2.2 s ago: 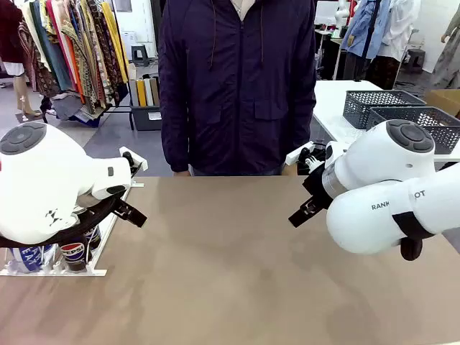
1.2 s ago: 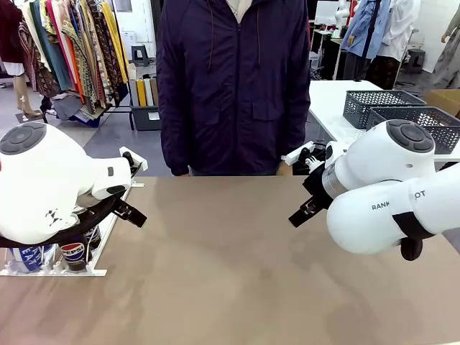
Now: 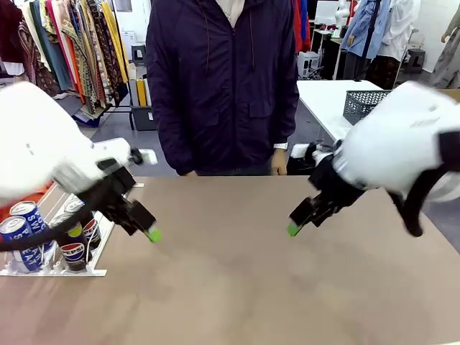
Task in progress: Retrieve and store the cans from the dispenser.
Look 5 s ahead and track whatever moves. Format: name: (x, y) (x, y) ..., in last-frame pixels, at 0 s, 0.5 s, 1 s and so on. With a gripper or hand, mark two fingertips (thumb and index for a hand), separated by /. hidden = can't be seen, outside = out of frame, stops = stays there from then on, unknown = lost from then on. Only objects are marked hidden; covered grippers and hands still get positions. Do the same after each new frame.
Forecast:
gray perforated plastic basket: (417, 130) (417, 130) (417, 130) (422, 135) (409, 164) (369, 207) (358, 223) stops
hand on the left: (199, 183)/(193, 191) (275, 166)/(272, 174) (364, 136)/(369, 146) (400, 121)/(414, 135) (367, 135)/(378, 150) (315, 157)/(314, 178) (305, 169)/(302, 193) (249, 158)/(243, 167) (220, 168)/(216, 174) (219, 172)/(215, 178) (222, 172)/(218, 178)
hand on the right: (274, 172)/(280, 177) (315, 153)/(322, 155) (353, 119)/(364, 118) (379, 109)/(389, 108) (386, 128)/(397, 128) (368, 159)/(382, 160) (366, 171)/(371, 174) (321, 165)/(329, 168) (305, 170)/(312, 175) (306, 172)/(312, 177) (309, 172)/(315, 178)
robot's left gripper: (152, 233)/(132, 228) outside/(7, 163) outside outside outside outside outside (19, 223)/outside (36, 233)/outside (41, 236)/(5, 237) (31, 238)/(8, 239)
robot's right gripper: (317, 223)/(293, 227) (451, 172)/(450, 148) outside outside stops

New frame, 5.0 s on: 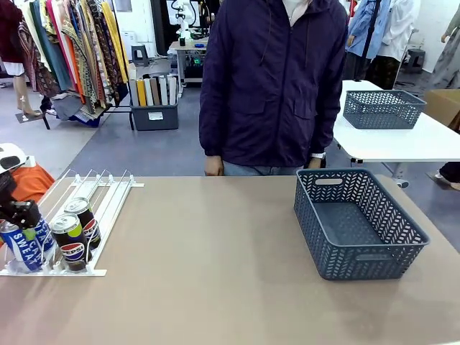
blue Pocari Sweat can: (22, 244) (20, 239) (17, 231) hidden (2, 177) (80, 190) (194, 249) (225, 251) (223, 245) stops
blue Pocari Sweat can: (34, 228) (34, 228) (29, 235) (22, 244) stops
hand on the left: (222, 172)/(218, 178) (214, 171)/(210, 175) (207, 172)/(202, 177) (201, 175)/(196, 181) (199, 178)/(194, 184) (199, 178)/(194, 185) outside outside outside outside outside
hand on the right: (309, 172)/(315, 178) (309, 173)/(314, 179) (294, 174)/(300, 179) (283, 176)/(289, 181) (280, 176)/(287, 182) (281, 176)/(288, 183) (277, 177)/(284, 183) stops
robot's left gripper: (31, 238)/(8, 239) (29, 235)/(5, 236) outside outside outside (80, 179)/(61, 172) (218, 266)/(202, 247) (237, 255)/(223, 238) (231, 252)/(217, 237) (233, 254)/(215, 236) (237, 251)/(212, 228)

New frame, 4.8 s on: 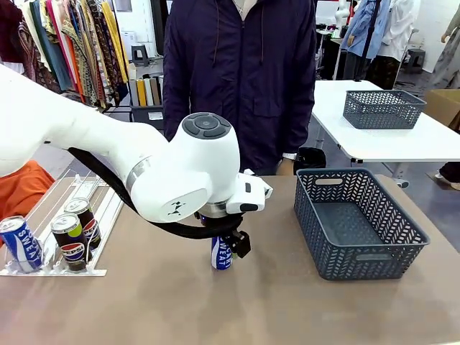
blue Pocari Sweat can: (221, 243) (221, 243) (221, 243) (224, 242) (314, 182) (339, 180) (348, 192) (351, 197) stops
hand on the left: outside outside (224, 166)/(213, 181) (236, 233)/(226, 242) (323, 168)/(325, 182) (333, 149)/(334, 164) (322, 142)/(322, 156) (258, 146)/(252, 155) (230, 166)/(225, 173) (216, 175)/(210, 181) (210, 176)/(204, 182)
hand on the right: (277, 177)/(284, 183) (277, 178)/(284, 184) (277, 176)/(284, 182) (280, 172)/(287, 175) (285, 171)/(290, 175) (293, 171)/(299, 175) (302, 170)/(308, 175) (307, 172)/(313, 178) (305, 172)/(311, 178) (300, 173)/(307, 179) (294, 176)/(300, 182)
robot's left gripper: (236, 255)/(212, 231) (227, 232)/(199, 211) (166, 187)/(139, 176) outside outside outside outside outside outside (15, 215)/outside (33, 223)/outside

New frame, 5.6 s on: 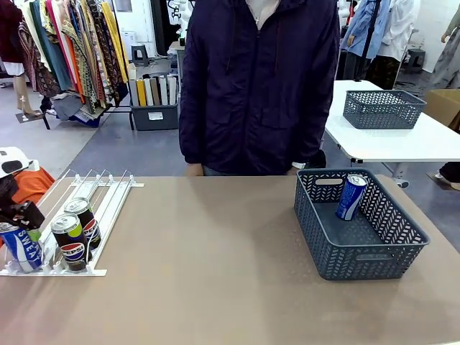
blue Pocari Sweat can: (22, 244) (22, 244) (22, 244) (16, 231) (8, 213) (6, 189) (50, 180) (157, 216) (210, 241) (213, 244) (217, 246)
robot's left gripper: (35, 239)/outside (35, 242)/outside (31, 240)/(8, 240) (30, 241)/(8, 240) (19, 217)/outside outside (56, 168)/(37, 164) (184, 224)/(169, 213) (218, 242)/(204, 230) (220, 253)/(206, 240) (224, 248)/(210, 235)

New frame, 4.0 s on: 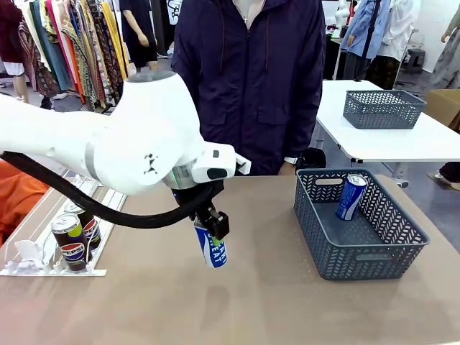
blue Pocari Sweat can: (210, 241) (213, 244) (217, 246) (218, 247) (218, 247) (218, 247) (219, 247) (293, 188) (319, 187) (324, 198) (324, 198)
hand on the left: outside outside outside outside outside (215, 142)/(211, 147) (232, 214)/(220, 227) (302, 167)/(299, 184) (331, 169)/(327, 183) (304, 162)/(300, 172) (234, 159)/(231, 166)
hand on the right: (278, 178)/(285, 185) (278, 178)/(285, 185) (278, 178)/(285, 185) (279, 179)/(286, 186) (280, 179)/(287, 186) (280, 180)/(287, 186) (283, 176)/(288, 182) outside outside (297, 174)/(303, 179) (303, 176)/(309, 182)
robot's left gripper: (218, 242)/(204, 230) (220, 253)/(206, 240) (224, 248)/(210, 235) (226, 250)/(206, 230) (229, 242)/(206, 221) (199, 186)/(175, 170) (19, 142)/(17, 150) outside outside outside outside

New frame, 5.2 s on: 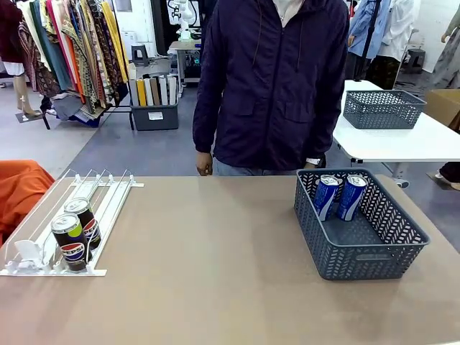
gray perforated plastic basket: (359, 224) (359, 224) (359, 224) (359, 221) (367, 206) (386, 177) (404, 148) (415, 130) stops
blue Pocari Sweat can: (351, 197) (351, 197) (351, 197) (350, 195) (354, 183) (368, 160) (383, 137) (391, 123) stops
blue Pocari Sweat can: (324, 198) (324, 198) (324, 198) (324, 196) (333, 185) (358, 164) (382, 142) (396, 129) stops
black Pepsi can: (71, 242) (71, 242) (71, 242) (71, 242) (71, 242) (70, 242) (70, 242) (67, 238) (45, 213) (18, 187) (24, 190)
black Pepsi can: (83, 224) (83, 224) (83, 224) (83, 224) (83, 224) (83, 224) (83, 224) (83, 225) (79, 233) (73, 242) (73, 242)
hand on the left: (211, 171)/(207, 175) (232, 167)/(227, 174) (269, 167)/(263, 182) (305, 171)/(301, 196) (315, 166)/(321, 190) (349, 149)/(356, 169) (383, 132)/(391, 147) (357, 140)/(360, 151) (254, 174)/(248, 181) (200, 184)/(194, 191) (196, 187)/(191, 193)
hand on the right: (303, 178)/(308, 183) (303, 171)/(310, 176) (330, 165)/(340, 175) (363, 164)/(375, 174) (354, 159)/(363, 159) (359, 139)/(368, 140) (364, 120)/(373, 120) (344, 126)/(351, 130) (301, 162)/(306, 168) (287, 174)/(293, 179) (286, 177)/(292, 183)
robot's left gripper: outside (73, 224)/(37, 218) (80, 221)/(45, 215) (81, 220)/(44, 218) (82, 233)/(44, 233) (84, 232)/(47, 233) (81, 236)/(56, 236) (81, 236)/(57, 236) (48, 205)/(21, 205) (3, 166)/outside (18, 176)/outside

